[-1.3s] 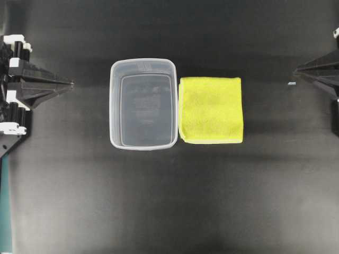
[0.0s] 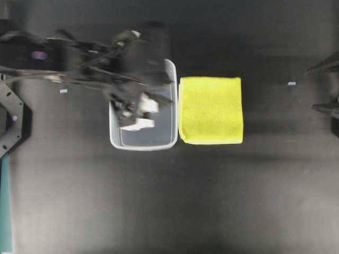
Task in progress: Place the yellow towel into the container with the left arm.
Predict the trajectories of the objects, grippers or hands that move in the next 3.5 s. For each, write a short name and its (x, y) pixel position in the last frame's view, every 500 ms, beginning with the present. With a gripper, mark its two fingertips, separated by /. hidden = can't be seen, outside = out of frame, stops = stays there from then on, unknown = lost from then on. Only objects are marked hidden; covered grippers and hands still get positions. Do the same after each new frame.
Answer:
yellow towel: (211, 110) (211, 110) (212, 111) (213, 112) (207, 107) (173, 98) (147, 100) (147, 107)
robot's left gripper: (174, 76)/(175, 101) (212, 71)/(213, 108) (212, 83)/(213, 115) (215, 96)/(215, 118) (226, 100)/(226, 106) (174, 74)/(174, 81) (147, 86)/(147, 92) (144, 94)/(144, 100)
robot's right gripper: (317, 108)/(309, 66) (337, 101)/(330, 59) outside/(338, 56) outside/(338, 51) stops

